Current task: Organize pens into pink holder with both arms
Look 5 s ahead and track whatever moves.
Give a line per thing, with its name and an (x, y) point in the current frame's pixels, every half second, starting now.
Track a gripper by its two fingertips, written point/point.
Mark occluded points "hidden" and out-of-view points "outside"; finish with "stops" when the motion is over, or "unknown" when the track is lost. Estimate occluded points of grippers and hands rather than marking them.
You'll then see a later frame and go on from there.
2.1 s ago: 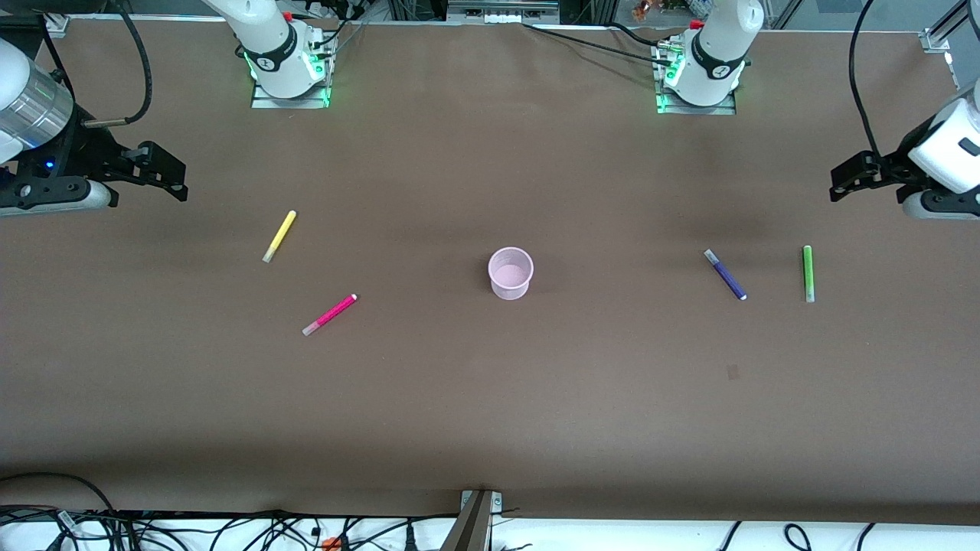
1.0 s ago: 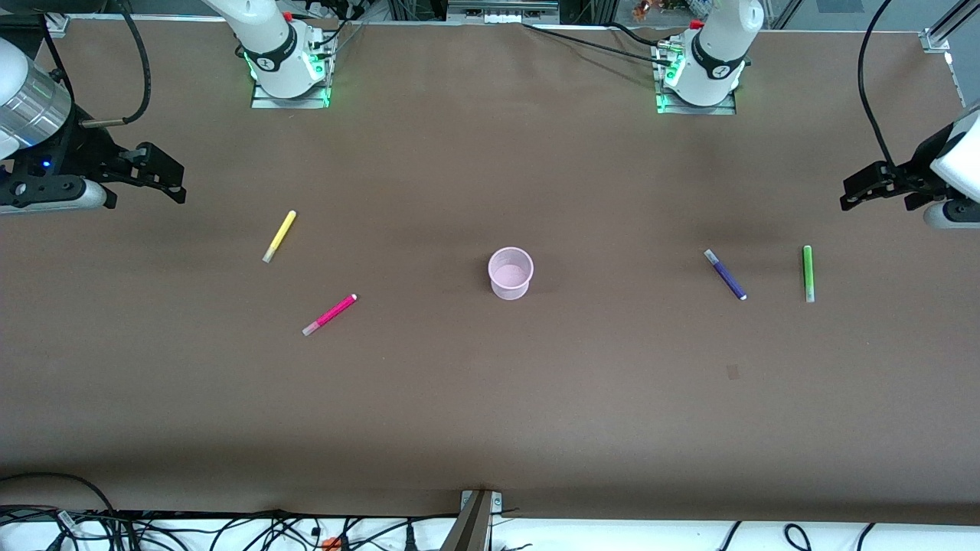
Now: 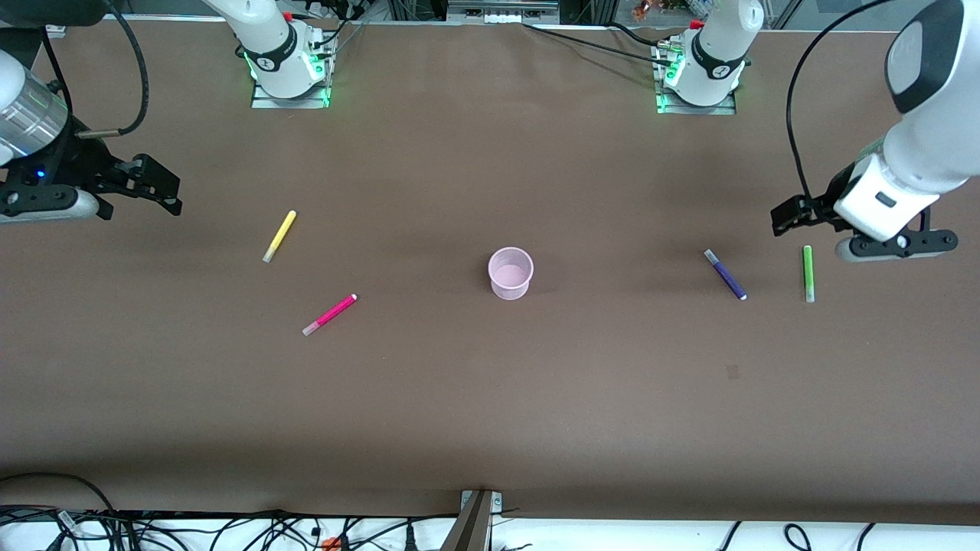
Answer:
pink pen: (331, 315) (331, 315) (331, 315) (331, 315) (331, 315) (331, 315) (331, 319) (369, 292) (425, 254) (471, 246) (517, 239)
purple pen: (726, 274) (726, 274) (726, 274) (726, 274) (726, 274) (726, 274) (726, 275) (724, 278) (719, 281) (699, 284) (680, 288)
robot's left gripper: (776, 230)/(832, 226) (761, 253)/(806, 236) (738, 276)/(773, 258) (716, 287)/(748, 266) (717, 288)/(748, 267) (722, 298)/(752, 276) (727, 303)/(751, 284) (734, 298)/(740, 293) (735, 300)/(741, 296) (733, 304)/(742, 303) (679, 315)/(687, 316)
robot's right gripper: (114, 214)/(177, 210) (135, 224)/(195, 218) (174, 220)/(232, 214) (271, 268)/(315, 282) (329, 288)/(360, 312) (335, 289)/(362, 313) (345, 297)/(355, 307) (379, 275)/(384, 280) (445, 226)/(450, 233) (515, 199)/(519, 206) (533, 215)/(536, 223)

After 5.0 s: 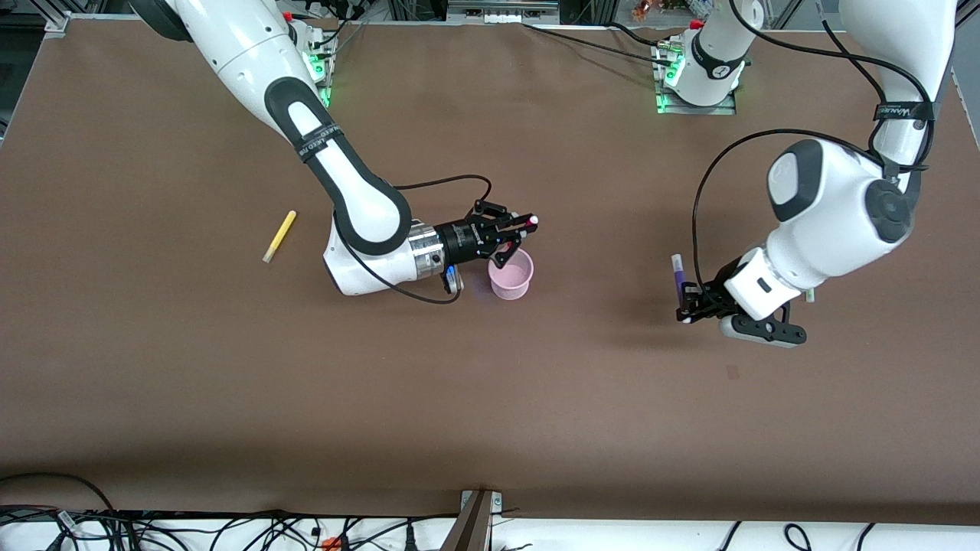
pink pen: (518, 239) (519, 252) (519, 262) stops
purple pen: (680, 288) (642, 276) (600, 268) (550, 266) (513, 264) (503, 264) stops
robot's left gripper: (678, 315)/(687, 317) (644, 306)/(651, 311) (596, 284)/(602, 292) (568, 283)/(571, 293) (488, 252)/(487, 262) (484, 250)/(483, 259) (498, 237)/(493, 273) (519, 232)/(527, 281) (584, 230)/(609, 271) (680, 235)/(731, 259) (798, 226)/(864, 234)
robot's right gripper: (533, 216)/(536, 223) (537, 229)/(540, 237) (528, 239)/(535, 255) (437, 255)/(457, 292) (305, 261)/(339, 283) (169, 242)/(221, 241) (130, 205)/(186, 199) (117, 199)/(176, 194) (104, 199)/(167, 194) stops

